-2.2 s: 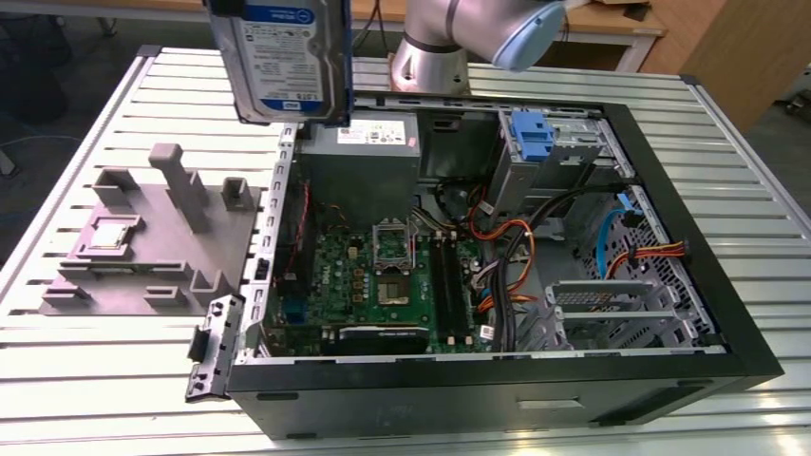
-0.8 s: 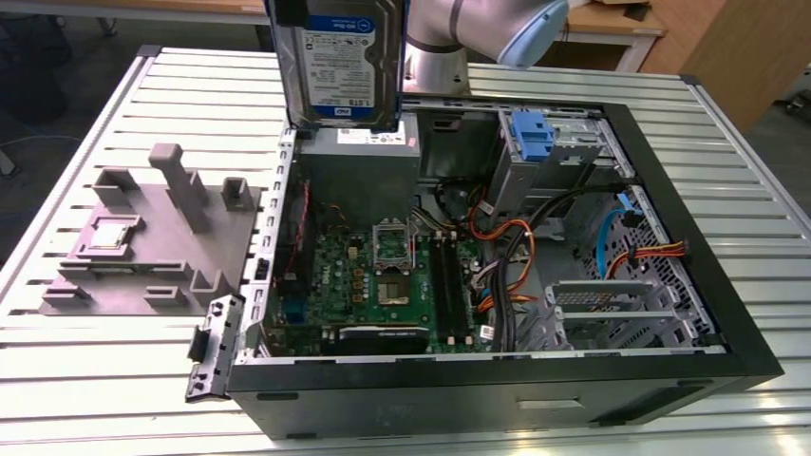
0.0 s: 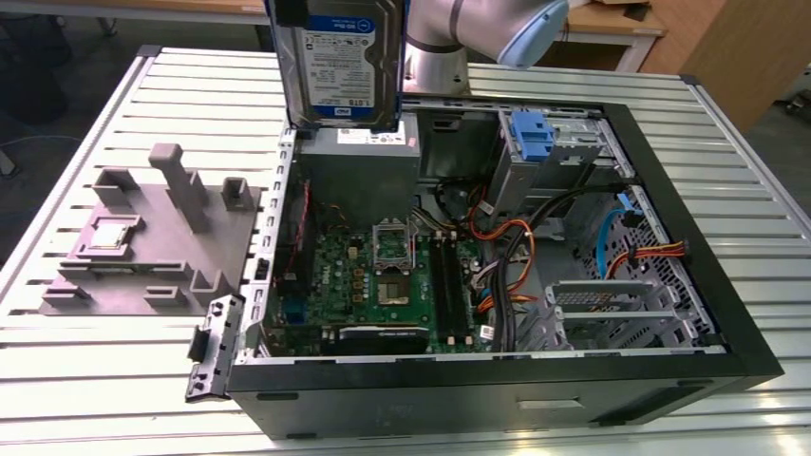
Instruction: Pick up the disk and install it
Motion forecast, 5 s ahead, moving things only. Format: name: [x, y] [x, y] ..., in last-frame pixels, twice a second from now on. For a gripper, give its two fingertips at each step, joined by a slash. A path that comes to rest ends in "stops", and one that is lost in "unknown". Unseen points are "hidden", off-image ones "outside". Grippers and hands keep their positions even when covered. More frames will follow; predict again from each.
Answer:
hard disk in blue caddy: [340, 52] [340, 52] [339, 60] [345, 67] [355, 72] [359, 81] [364, 90] [369, 99] [389, 104] [407, 109] [412, 110]
gripper: [300, 6]/[295, 24] [300, 7]/[295, 24] [299, 11]/[294, 29] [297, 21]/[292, 39] [313, 25]/[309, 44] [327, 28]/[324, 47] [328, 36]/[324, 55] [326, 52]/[323, 72] [348, 60]/[345, 81] [368, 65]/[367, 86] [372, 66]/[370, 87]

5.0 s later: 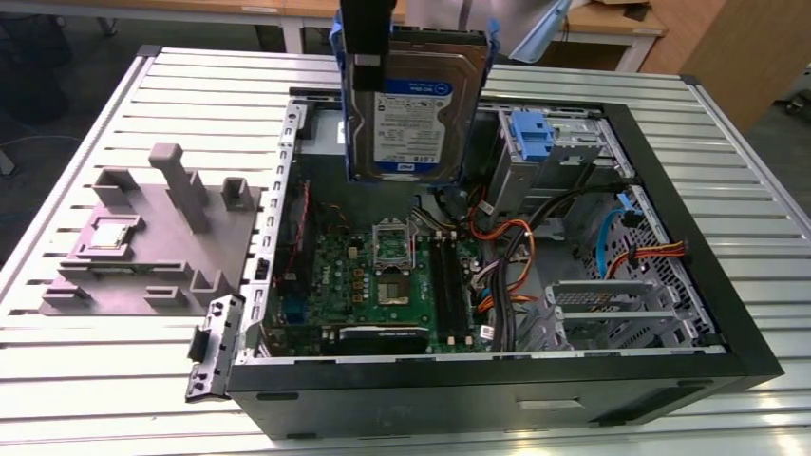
hard disk in blue caddy: [412, 110] [412, 110] [412, 110] [416, 110] [419, 111] [421, 111] [421, 111] [421, 117] [424, 123] [428, 129] [450, 131]
gripper: [372, 66]/[370, 87] [372, 66]/[371, 86] [372, 66]/[370, 87] [376, 66]/[374, 87] [380, 67]/[379, 87] [380, 67]/[379, 88] [380, 68]/[379, 89] [380, 72]/[379, 93] [381, 80]/[380, 102] [383, 85]/[382, 108] [407, 87]/[407, 110]

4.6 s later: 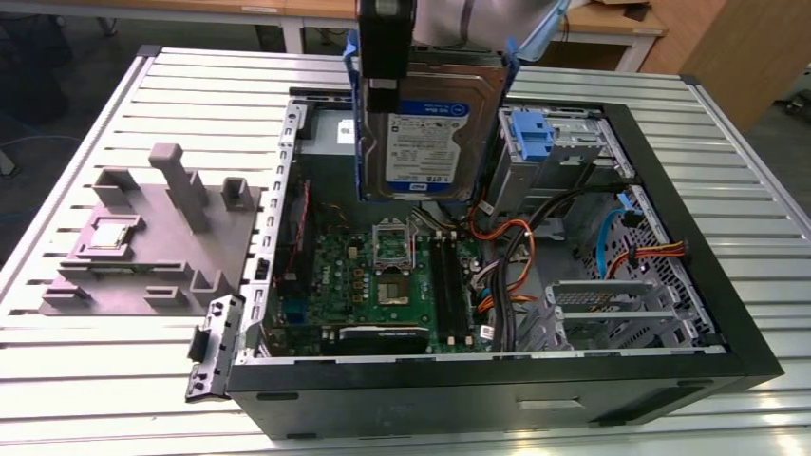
hard disk in blue caddy: [428, 130] [455, 131] [476, 134] [487, 141] [499, 148] [510, 154] [521, 162] [531, 170] [542, 178] [553, 183] [566, 186]
gripper: [386, 86]/[385, 109] [412, 87]/[413, 110] [438, 88]/[440, 111] [442, 94]/[444, 117] [445, 103]/[447, 127] [460, 110]/[464, 135] [484, 114]/[489, 139] [491, 122]/[496, 147] [496, 135]/[501, 162] [506, 141]/[512, 169] [526, 142]/[533, 170]

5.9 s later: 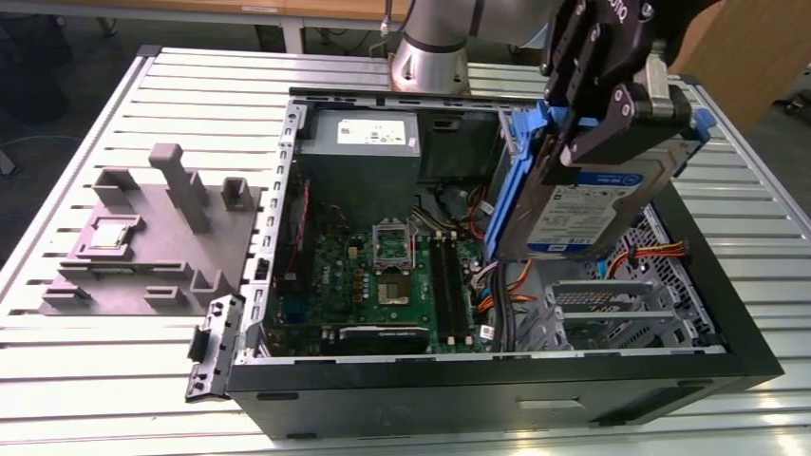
hard disk in blue caddy: [588, 193] [597, 199] [607, 205] [625, 206] [637, 217] [649, 227] [663, 234] [666, 239] [666, 243] [666, 248] [665, 251]
gripper: [547, 150]/[555, 178] [552, 158]/[561, 187] [564, 162]/[574, 191] [584, 164]/[595, 193] [597, 171]/[609, 201] [607, 187]/[619, 218] [627, 193]/[640, 224] [637, 197]/[650, 227] [634, 202]/[648, 232] [633, 205]/[646, 236] [631, 210]/[644, 240]

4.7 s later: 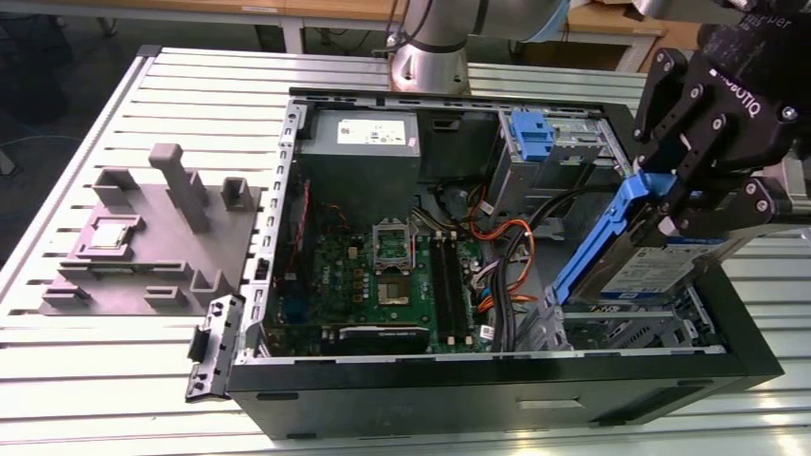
hard disk in blue caddy: [667, 250] [663, 253] [660, 258] [657, 261] [657, 262] [610, 313] [587, 338] stops
gripper: [632, 207]/[645, 238] [630, 212]/[643, 243] [627, 218]/[639, 248] [624, 222]/[636, 253] [624, 222]/[636, 253] [623, 218]/[639, 257] [619, 223]/[634, 261] [616, 239]/[624, 260] [616, 255]/[617, 257] [613, 261]/[614, 264] [608, 267]/[609, 270]

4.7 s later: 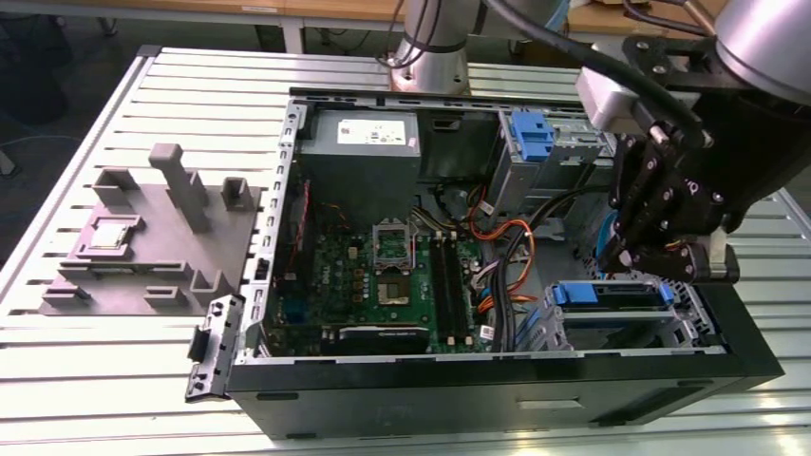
gripper: [611, 264]/[612, 266] [606, 270]/[607, 272] [605, 271]/[606, 273] [605, 271]/[605, 273] [605, 271]/[605, 273] [610, 271]/[611, 273] [618, 271]/[619, 273] [619, 271]/[620, 273] [620, 271]/[621, 274] [631, 269]/[632, 272] [645, 267]/[646, 269]

